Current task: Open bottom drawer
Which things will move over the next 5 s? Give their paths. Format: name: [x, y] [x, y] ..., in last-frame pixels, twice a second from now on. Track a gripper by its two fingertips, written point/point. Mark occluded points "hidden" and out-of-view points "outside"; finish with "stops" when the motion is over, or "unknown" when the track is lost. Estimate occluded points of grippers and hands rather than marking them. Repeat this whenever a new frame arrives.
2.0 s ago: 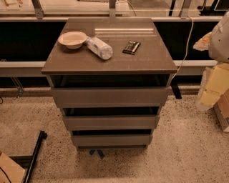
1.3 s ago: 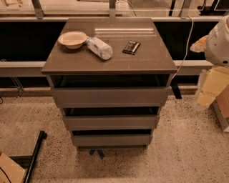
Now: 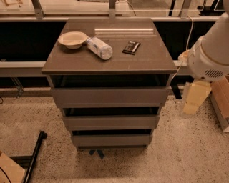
robot gripper with yellow fingers: [179, 58]/[186, 116] [170, 66]/[178, 121] [164, 72]/[172, 124] [160, 77]/[171, 127] [157, 84]/[171, 132] [153, 92]/[166, 135] [151, 96]/[164, 137] [148, 102]/[160, 141] [146, 106]/[156, 144] [146, 108]/[153, 145] [145, 110]/[150, 146]

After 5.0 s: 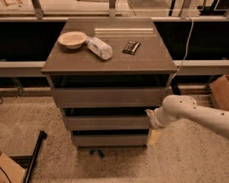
robot gripper with yellow fingers: [145, 110]/[150, 146] [145, 115]/[148, 150] [143, 117]/[145, 151] [143, 118]/[144, 151] [143, 121]/[144, 153] [143, 124]/[144, 155] [142, 127]/[143, 156] [143, 130]/[143, 158] [143, 134]/[144, 160] [142, 132]/[141, 157] [141, 130]/[137, 154]

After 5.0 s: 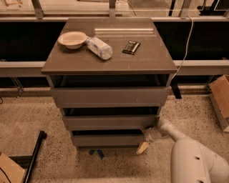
gray bottom drawer: [112, 135] [112, 136] [112, 136] [112, 137] [112, 140] stops
robot gripper with yellow fingers: [141, 130]/[137, 154] [140, 132]/[136, 152] [139, 133]/[135, 149] [137, 136]/[134, 148] [136, 140]/[135, 149] [136, 143]/[135, 149] [135, 142]/[135, 149] [135, 142]/[134, 149] [135, 141]/[133, 151] [138, 141]/[136, 158] [142, 142]/[138, 165]

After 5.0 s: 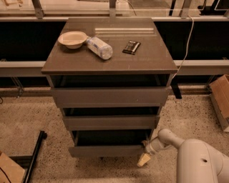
gray bottom drawer: [112, 141] [112, 143] [112, 146] [112, 149] [112, 150] [112, 150] [112, 150] [112, 151] [112, 152] stops
robot gripper with yellow fingers: [142, 142]/[138, 165] [142, 144]/[138, 159] [141, 149]/[139, 162] [142, 152]/[139, 169] [144, 155]/[142, 180] [144, 155]/[142, 178] [143, 157]/[141, 174] [143, 160]/[142, 170] [143, 161]/[142, 170] [143, 162]/[142, 172] [142, 163]/[143, 178]

